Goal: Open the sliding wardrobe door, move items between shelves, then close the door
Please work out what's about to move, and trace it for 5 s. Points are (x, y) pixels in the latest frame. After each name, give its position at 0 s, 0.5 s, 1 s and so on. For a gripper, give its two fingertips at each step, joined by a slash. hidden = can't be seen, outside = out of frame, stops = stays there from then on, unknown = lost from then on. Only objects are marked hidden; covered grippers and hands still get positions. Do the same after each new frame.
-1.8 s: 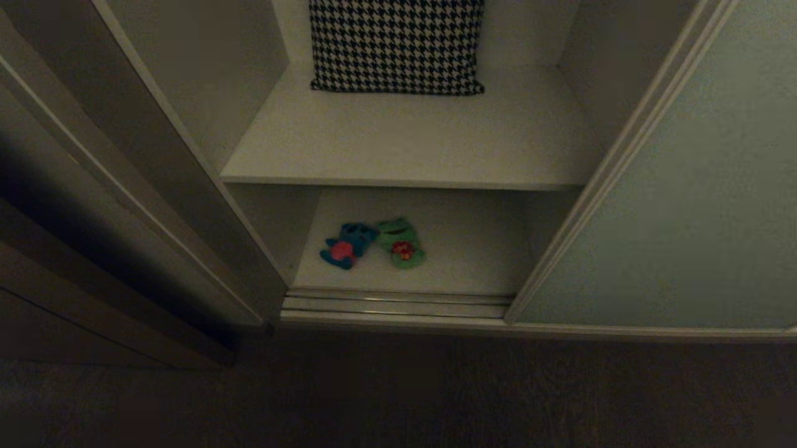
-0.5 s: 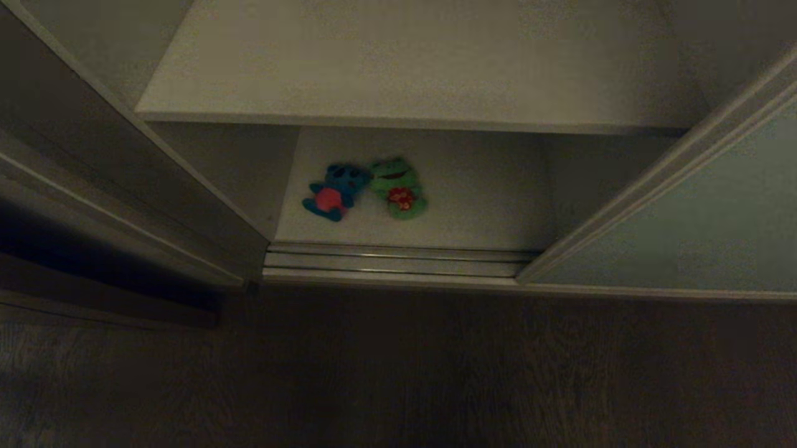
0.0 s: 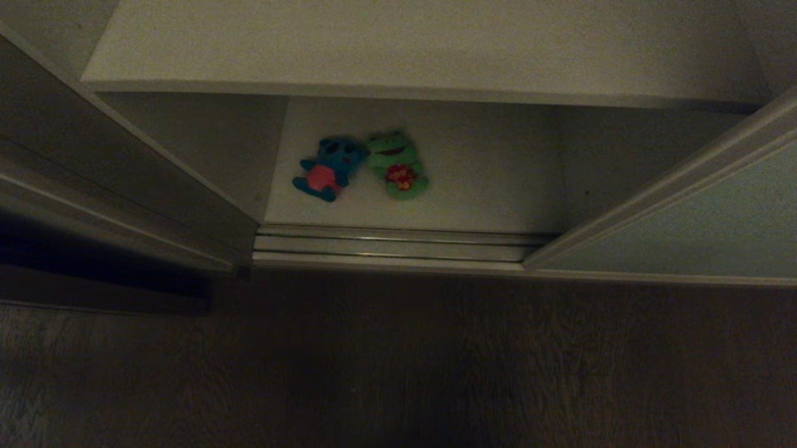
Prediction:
blue koala plush with pink shirt: (330, 167) (321, 139) stops
robot's left gripper: outside outside outside outside outside outside (128, 348)/(130, 348) (226, 259)/(227, 259) (260, 205)/(261, 205) (269, 169)/(270, 169) (267, 160)/(288, 161)

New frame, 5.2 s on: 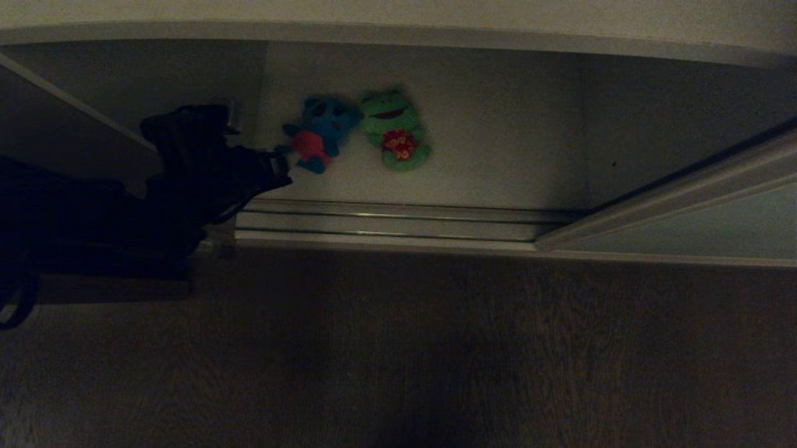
blue koala plush with pink shirt: (319, 133) (319, 133) (318, 132) (310, 124) (307, 119) (310, 119) (315, 119) (318, 119) (316, 119) (313, 119) (299, 121)
robot's left gripper: (266, 154)/(295, 155) (277, 158)/(316, 159) (286, 170)/(328, 171) (295, 161)/(316, 160) (303, 156)/(304, 156) (299, 149)/(299, 149) (293, 149)/(294, 149) (289, 146)/(317, 145) (286, 140)/(326, 140) (289, 137)/(334, 142) (296, 154)/(339, 158)

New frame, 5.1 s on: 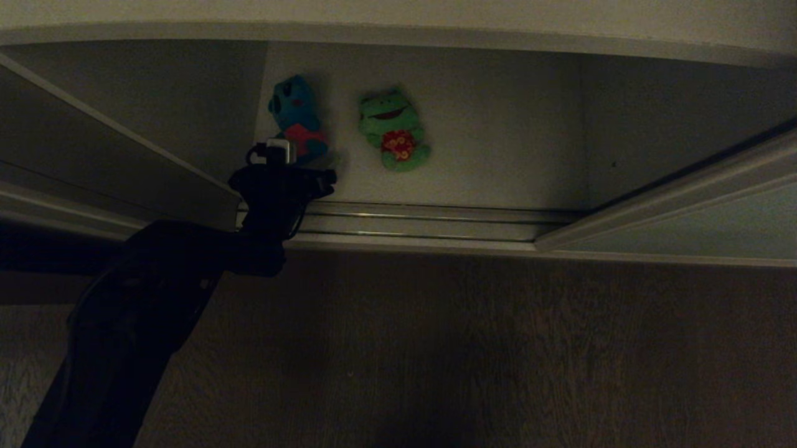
robot's left gripper: (296, 154)/(339, 158) (303, 157)/(326, 159) (311, 152)/(312, 152) (309, 127)/(310, 127) (308, 110)/(308, 110) (304, 118)/(305, 117) (293, 139)/(319, 132) (285, 149)/(323, 140) (289, 154)/(330, 145) (291, 155)/(334, 146) (294, 155)/(337, 146)

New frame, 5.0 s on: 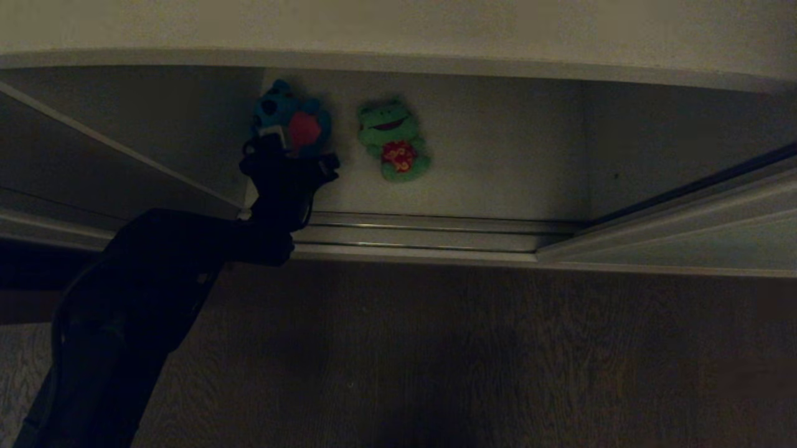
robot's left gripper: (294, 155)/(337, 146) (303, 154)/(330, 148) (315, 150)/(316, 150) (309, 142)/(309, 142) (292, 142)/(293, 142) (279, 155)/(291, 143) (266, 156)/(291, 128) (276, 168)/(304, 136) (284, 168)/(309, 135) (286, 163)/(310, 130) (289, 163)/(312, 130)

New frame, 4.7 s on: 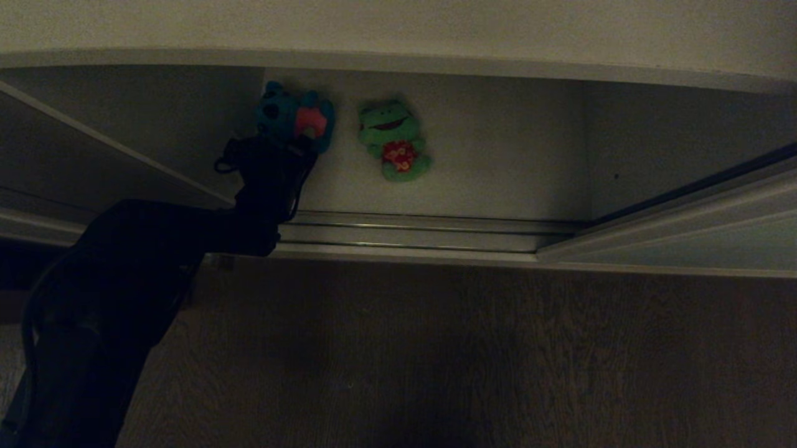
blue koala plush with pink shirt: (294, 118) (294, 118) (294, 118) (294, 118) (295, 118) (298, 115) (299, 116) (298, 113) (285, 123) (265, 163) (230, 222)
robot's left gripper: (287, 164)/(311, 131) (292, 162)/(315, 131) (292, 161)/(316, 131) (287, 159)/(303, 137) (297, 153)/(298, 152) (299, 144)/(300, 143) (296, 134)/(297, 133) (293, 125)/(294, 124) (276, 138)/(277, 137) (249, 173)/(250, 172) (206, 239)/(207, 238)

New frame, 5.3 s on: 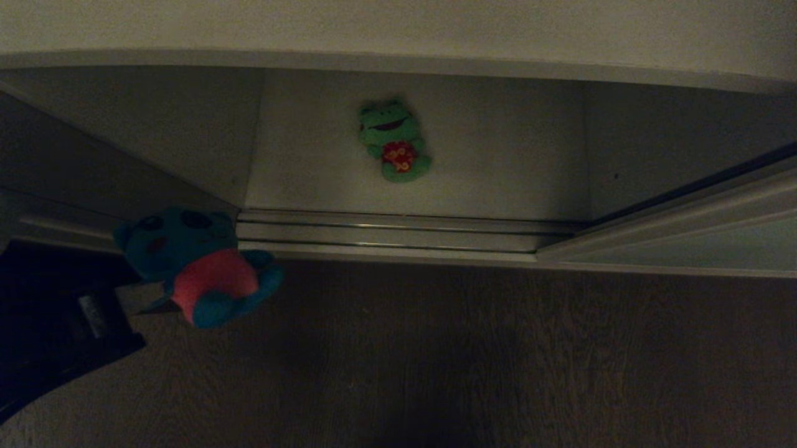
blue koala plush with pink shirt: (194, 266) (141, 327) (87, 388) (95, 423) (112, 421) (112, 416) (110, 415) (111, 417) (115, 422) (120, 426) (122, 428)
robot's left gripper: (153, 291)/(155, 291) (47, 375)/(50, 375) outside outside outside outside outside outside outside outside outside

